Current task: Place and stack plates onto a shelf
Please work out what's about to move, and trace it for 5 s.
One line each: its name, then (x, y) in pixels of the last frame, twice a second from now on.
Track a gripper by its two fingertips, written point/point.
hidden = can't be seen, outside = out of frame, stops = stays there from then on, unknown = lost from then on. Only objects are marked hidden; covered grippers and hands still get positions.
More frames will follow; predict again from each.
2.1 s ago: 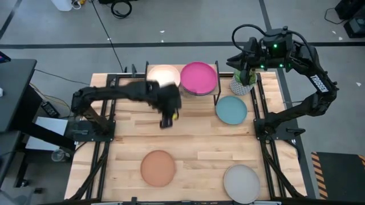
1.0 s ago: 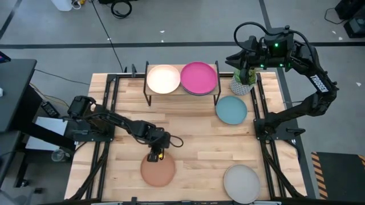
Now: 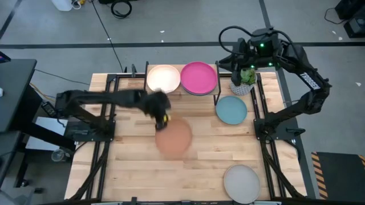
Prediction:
terracotta plate: (173, 137) (168, 108) (162, 78) (163, 79) stops
robot's left gripper: (169, 121)/(169, 121) (150, 70)/(150, 70) (146, 66)/(146, 66) (152, 60)/(156, 63) (157, 76)/(159, 80) (155, 78)/(158, 82) (159, 71)/(162, 75) (173, 90)/(174, 95) (165, 95)/(167, 100) (148, 84)/(150, 89) (137, 80)/(140, 85)
robot's right gripper: (218, 66)/(218, 63) (215, 68)/(216, 65) (215, 67)/(216, 65) (216, 70)/(216, 68) (215, 91)/(215, 89) (213, 89)/(213, 87) (215, 90)/(216, 87) (226, 112)/(226, 110) (225, 121)/(226, 119) (225, 123)/(226, 118) (226, 124)/(227, 122)

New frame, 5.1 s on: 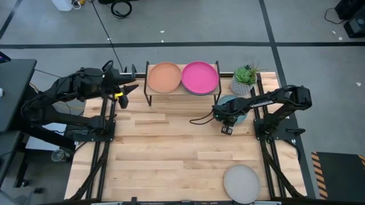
blue plate: (231, 110) (240, 112) (211, 112) (177, 97) (162, 72) (163, 78) stops
robot's left gripper: (137, 80)/(139, 85) (138, 76)/(141, 82) (149, 80)/(151, 85) (140, 78)/(142, 81) (130, 73)/(131, 77) (132, 78)/(132, 82) (132, 85)/(134, 89) (136, 90)/(138, 95) stops
robot's right gripper: (227, 124)/(228, 123) (234, 125)/(234, 125) (216, 126)/(216, 125) (187, 113)/(187, 113) (168, 89)/(168, 88) (171, 90)/(171, 87) (180, 86)/(180, 81) (210, 139)/(208, 134) (229, 163)/(228, 159) (237, 169)/(236, 164) (240, 171)/(238, 166)

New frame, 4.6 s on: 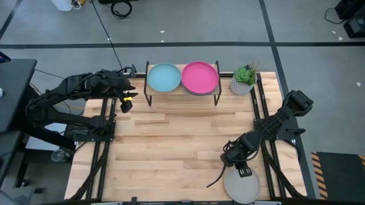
grey plate: (242, 184) (242, 185) (235, 177) (208, 148) (177, 107) (165, 82) (164, 74) stops
robot's left gripper: (136, 88)/(138, 93) (136, 88)/(138, 93) (132, 87)/(135, 92) (133, 85)/(135, 89) (133, 86)/(135, 90) (131, 85)/(133, 89) (130, 82)/(131, 86) (129, 79)/(131, 83) (136, 87)/(137, 91) (136, 93)/(137, 95) (134, 92)/(135, 94)
robot's right gripper: (238, 169)/(236, 164) (241, 171)/(239, 167) (237, 164)/(237, 164) (212, 133)/(212, 133) (185, 94)/(185, 94) (175, 64)/(176, 64) (176, 66)/(177, 65) (182, 56)/(184, 54) (194, 58)/(196, 55) (203, 84)/(205, 82) (216, 90)/(217, 88)

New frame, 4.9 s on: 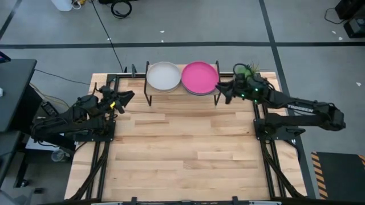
robot's left gripper: (134, 91)/(135, 93) (134, 93)/(135, 94) (134, 94)/(135, 94) (139, 97)/(139, 97) (142, 101)/(142, 101) (144, 107)/(144, 107) stops
robot's right gripper: (215, 85)/(217, 83) (221, 98)/(221, 98) (224, 105)/(224, 105) (230, 104)/(230, 104) (229, 106)/(229, 105) stops

